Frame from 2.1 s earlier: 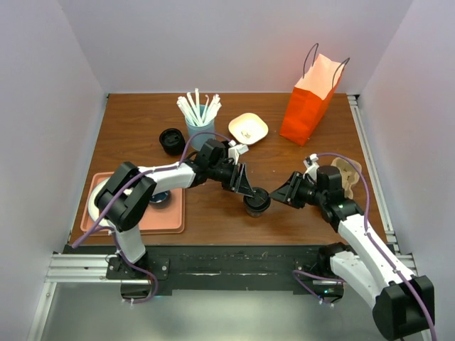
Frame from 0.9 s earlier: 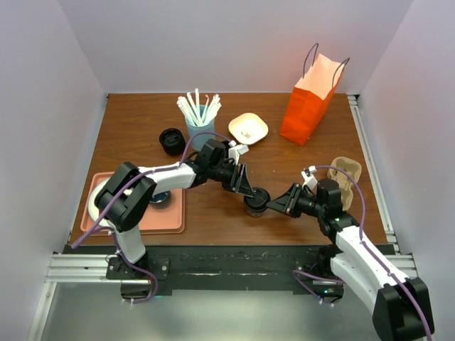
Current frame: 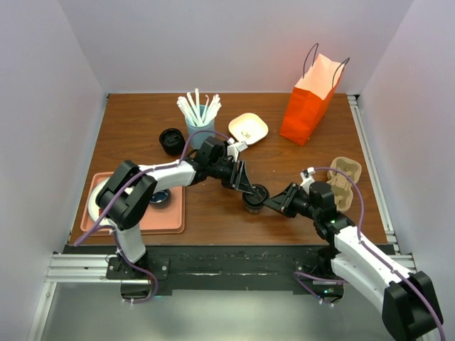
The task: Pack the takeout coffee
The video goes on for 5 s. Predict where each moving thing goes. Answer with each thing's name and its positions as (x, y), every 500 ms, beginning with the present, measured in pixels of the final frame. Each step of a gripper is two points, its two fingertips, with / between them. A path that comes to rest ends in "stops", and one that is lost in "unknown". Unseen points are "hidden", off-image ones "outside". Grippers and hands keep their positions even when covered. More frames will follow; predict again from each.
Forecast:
robot's left gripper: (246, 194)/(252, 195) (249, 195)/(254, 196) (249, 195)/(255, 196) (250, 195)/(255, 196) (250, 195)/(256, 196) (251, 195)/(257, 196) (251, 195)/(257, 196) (249, 191)/(258, 193) (247, 189)/(259, 191) (246, 187)/(260, 189) (240, 179)/(252, 181)
robot's right gripper: (264, 204)/(266, 206) (269, 203)/(273, 205) (271, 201)/(275, 203) (273, 194)/(276, 196) (274, 193)/(276, 194) (274, 194)/(275, 195) (274, 192)/(276, 194) (275, 187)/(279, 189) (272, 190)/(276, 192) (271, 189)/(276, 191) (271, 181)/(275, 182)

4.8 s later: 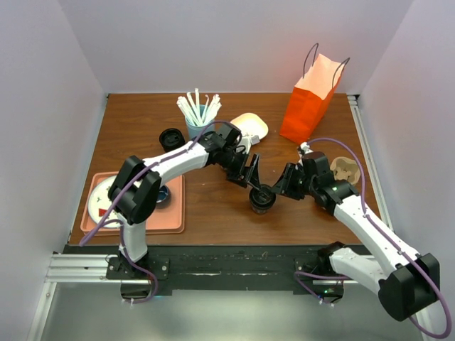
black lidded coffee cup: (262, 199) (262, 198) (263, 198) (263, 198) (263, 198) (263, 198) (262, 198) (262, 198) (267, 194) (297, 180) (308, 176)
robot's left gripper: (246, 186)/(259, 188) (237, 187)/(246, 188) (239, 189)/(248, 191) (238, 175)/(251, 178) (202, 161)/(225, 165) (179, 166)/(204, 169) stops
robot's right gripper: (271, 189)/(277, 191) (266, 184)/(270, 185) (262, 192)/(265, 193) (259, 173)/(268, 175) (253, 189)/(275, 186) (251, 194)/(273, 187) (253, 193)/(274, 187) (253, 194)/(272, 188) (258, 191)/(276, 187) (292, 172)/(310, 174) (304, 167)/(326, 172)

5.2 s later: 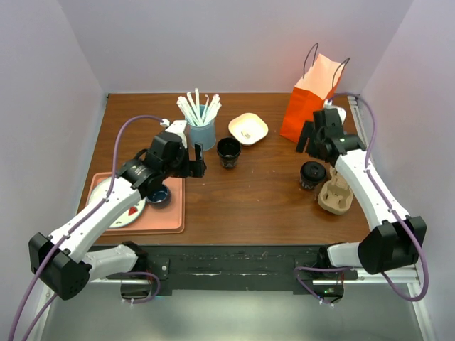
orange paper bag: (311, 101) (312, 100) (319, 96) (319, 96) (319, 96) (318, 87) (289, 65) (243, 120) (241, 168) (235, 184) (224, 188)
robot's left gripper: (179, 165)/(204, 167) (181, 164)/(206, 162) (177, 165)/(202, 160) (176, 165)/(202, 160) (174, 166)/(200, 163) (166, 157)/(192, 153) (155, 150)/(182, 146) (140, 140)/(169, 135) (144, 152)/(173, 150) (152, 159)/(179, 157) (159, 155)/(186, 156)
robot's right gripper: (303, 149)/(325, 155) (310, 91)/(330, 99) (324, 86)/(341, 95) (333, 78)/(352, 88) (340, 85)/(349, 89) (339, 83)/(339, 83) (328, 52)/(328, 52) (285, 108)/(285, 108) (271, 153)/(271, 153) (256, 166)/(256, 166) (255, 150)/(263, 142)

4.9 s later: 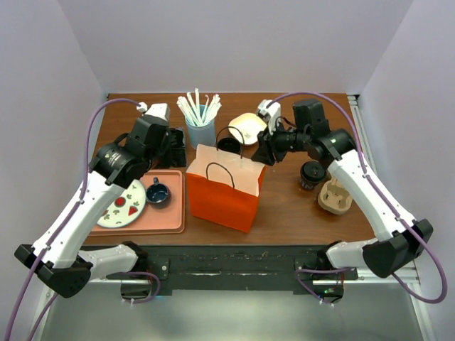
cardboard cup carrier: (340, 185) (340, 185) (340, 185) (340, 185) (340, 185) (341, 186) (342, 185) (351, 172) (296, 154) (240, 137) (217, 134)
robot's left gripper: (157, 156)/(184, 156) (167, 153)/(193, 156) (167, 153)/(193, 156) (166, 153)/(192, 159) (166, 153)/(193, 159) (166, 154)/(193, 159) (166, 154)/(192, 159) (166, 154)/(192, 159) (170, 155)/(195, 160) (174, 158)/(194, 161) (176, 166)/(191, 167)
robot's right gripper: (252, 158)/(257, 151) (291, 132)/(304, 134) (346, 165)/(359, 170) (342, 176)/(353, 180) (336, 180)/(350, 183) (337, 181)/(349, 184) (340, 182)/(349, 184) (349, 169)/(357, 171) (309, 99)/(319, 98) (226, 126)/(232, 119) (217, 146)/(221, 137)

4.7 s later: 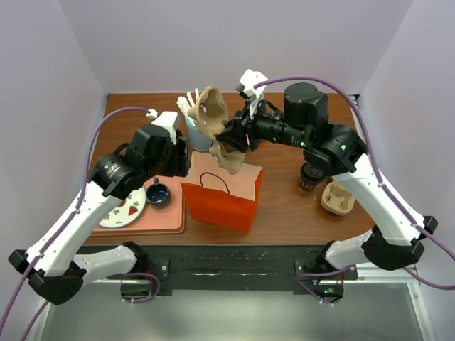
cardboard cup carrier: (218, 130) (216, 137) (215, 145) (216, 152) (219, 162) (222, 174) (222, 168) (220, 162) (218, 156) (218, 153) (218, 152)
robot's left gripper: (172, 161)/(189, 164) (180, 165)/(191, 166) (179, 165)/(194, 167) (178, 172)/(187, 173) (185, 171)/(185, 171) (188, 169)/(188, 169) (190, 169)/(190, 169) (193, 171)/(193, 171) stops
robot's right gripper: (219, 134)/(224, 126) (216, 148)/(220, 140) (215, 152)/(219, 143) (216, 157)/(219, 148) (217, 168)/(221, 159) (218, 178)/(222, 169) (219, 175)/(223, 166) (217, 164)/(222, 156) (216, 159)/(221, 151) (217, 156)/(222, 148) (216, 151)/(222, 143)

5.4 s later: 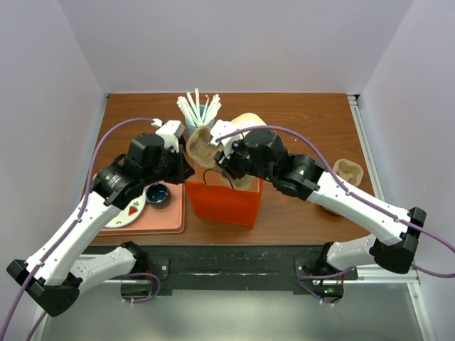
orange paper bag: (224, 189) (228, 191) (229, 193) (230, 193) (230, 193) (232, 193) (232, 193) (226, 189) (225, 188) (227, 185) (228, 172)
cardboard cup carrier: (220, 158) (230, 177) (231, 185) (231, 189) (231, 192) hidden hidden hidden (227, 195) (228, 192) (229, 178)
robot's left gripper: (193, 171)/(193, 171) (195, 170)/(195, 170) (198, 171)/(198, 171) (199, 171)/(199, 171) (200, 172)/(201, 172) (197, 170)/(203, 171) (200, 164)/(202, 164) (191, 166)/(202, 167) (192, 167)/(198, 168) (197, 166)/(197, 166) (197, 156)/(200, 156)
robot's right gripper: (218, 162)/(223, 154) (228, 181)/(231, 173) (229, 189)/(231, 181) (232, 193)/(234, 185) (230, 199)/(236, 184) (222, 178)/(232, 159) (216, 157)/(230, 141) (246, 151)/(264, 146) (253, 176)/(268, 174) (261, 175)/(261, 175) (260, 165)/(263, 165)

